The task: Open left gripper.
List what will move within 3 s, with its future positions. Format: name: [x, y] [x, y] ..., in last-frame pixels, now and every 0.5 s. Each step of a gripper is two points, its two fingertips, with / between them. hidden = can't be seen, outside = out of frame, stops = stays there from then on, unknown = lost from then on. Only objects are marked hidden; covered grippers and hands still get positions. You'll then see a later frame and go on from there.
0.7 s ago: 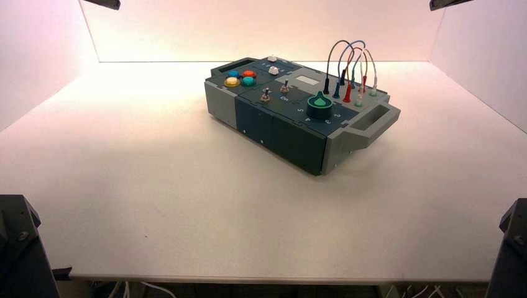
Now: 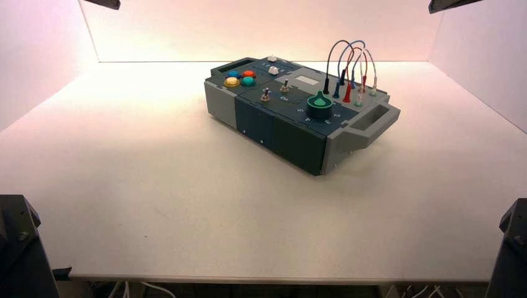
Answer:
left gripper: [118, 10]/[118, 10] [157, 34]/[157, 34] [164, 31]/[165, 30] [169, 30]/[171, 28] [171, 33]/[173, 31] [174, 37]/[176, 34] [175, 39]/[178, 35]

